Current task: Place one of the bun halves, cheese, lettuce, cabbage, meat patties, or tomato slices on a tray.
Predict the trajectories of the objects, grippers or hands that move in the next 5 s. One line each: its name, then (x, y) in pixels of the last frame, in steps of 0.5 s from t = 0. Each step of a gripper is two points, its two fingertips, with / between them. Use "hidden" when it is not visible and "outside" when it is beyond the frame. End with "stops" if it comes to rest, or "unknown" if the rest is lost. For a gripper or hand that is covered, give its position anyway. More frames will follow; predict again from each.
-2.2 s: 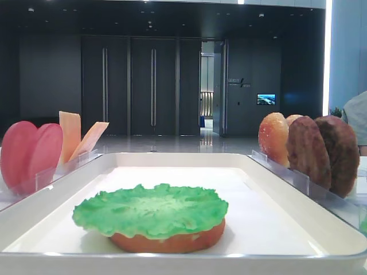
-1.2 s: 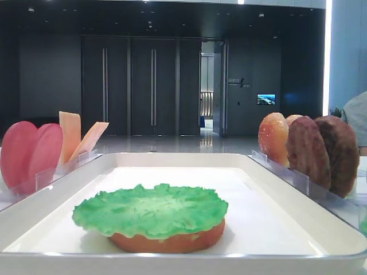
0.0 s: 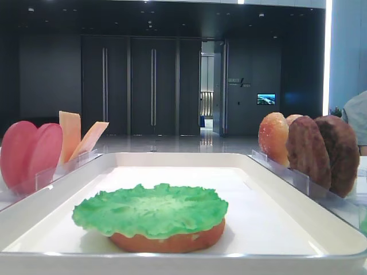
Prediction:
black robot gripper: outside outside outside outside outside (0, 44)/(12, 41) (0, 55)/(33, 53) (3, 80)/(50, 77) (15, 98)/(65, 95) (29, 109)/(75, 106) (31, 125)/(79, 125)

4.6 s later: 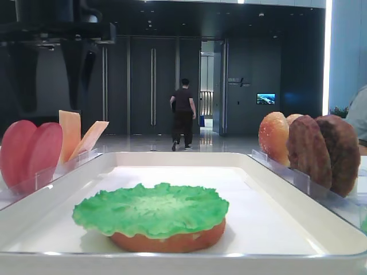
red tomato slice: (45, 158) (45, 158) (45, 158) (45, 158) (44, 158) (42, 158) (38, 152) (53, 133) (75, 118) (94, 109) (113, 99)
black robot gripper: (30, 112)/(76, 109) (31, 126)/(80, 126) (29, 133)/(79, 134) (28, 139)/(78, 140) (27, 137)/(61, 140) (25, 136)/(43, 139) (20, 128)/(39, 131) (36, 108)/(54, 111) (55, 94)/(75, 93) (68, 84)/(90, 80) (81, 74)/(106, 67)

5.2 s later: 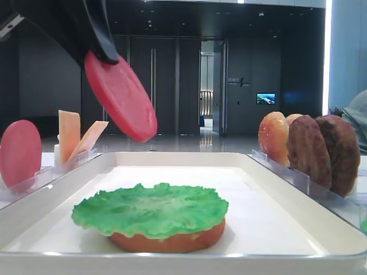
red tomato slice: (120, 96) (139, 121) (157, 147) (167, 161) (171, 167) (168, 170) (165, 173) (159, 176) (152, 190) (149, 201) (149, 201)
black robot gripper: (86, 70)/(112, 62) (105, 101)/(128, 89) (125, 131)/(143, 115) (135, 148)/(152, 131) (138, 155)/(155, 138) (134, 158)/(152, 141) (129, 162)/(152, 141) (115, 173)/(164, 132) (96, 186)/(164, 131) (87, 167)/(158, 116) (48, 126)/(116, 88)

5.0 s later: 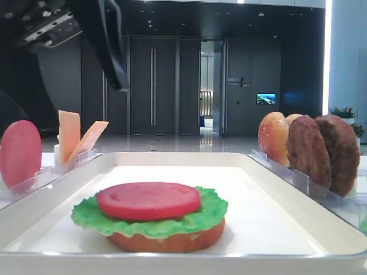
black robot gripper: (53, 129)/(122, 90) (0, 92)/(50, 72) outside outside outside outside outside outside outside outside outside

